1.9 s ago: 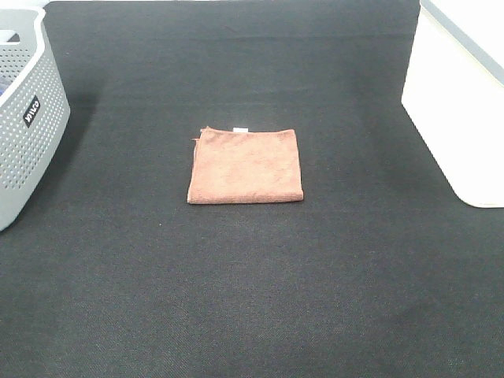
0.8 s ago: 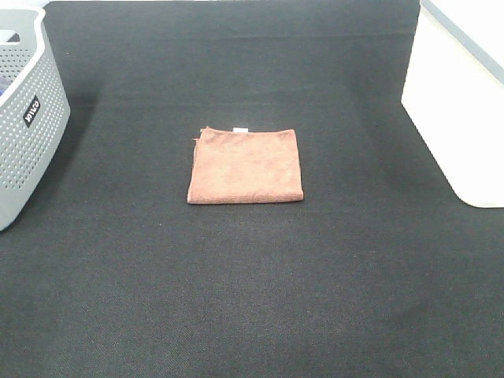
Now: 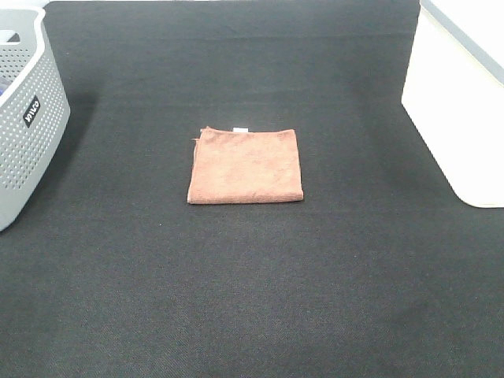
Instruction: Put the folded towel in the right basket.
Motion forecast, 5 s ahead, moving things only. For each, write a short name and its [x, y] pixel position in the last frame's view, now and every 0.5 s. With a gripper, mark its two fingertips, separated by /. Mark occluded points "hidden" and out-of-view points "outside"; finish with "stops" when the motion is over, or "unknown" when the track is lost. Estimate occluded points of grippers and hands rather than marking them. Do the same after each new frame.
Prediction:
black robot gripper: outside outside outside outside outside outside [384, 54]/[435, 60] [332, 78]/[377, 88] [290, 121]/[328, 132] [283, 146]/[316, 158] [284, 154]/[315, 166]

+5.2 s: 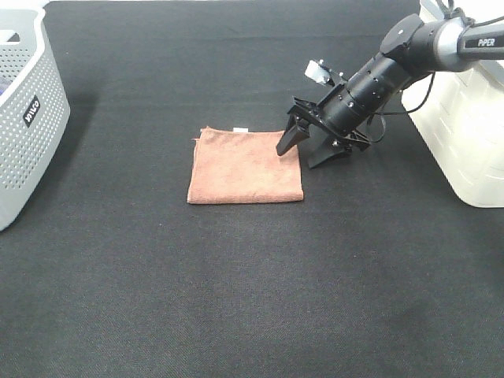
folded orange towel: [246, 167] [246, 167] [247, 165] [283, 133] [344, 95] [411, 57] [478, 18] [488, 34] hidden hidden hidden
black robot gripper: [280, 154]/[310, 167] [274, 157]/[301, 163] [281, 155]/[287, 152] [289, 100]/[294, 97] outside outside outside outside outside outside outside

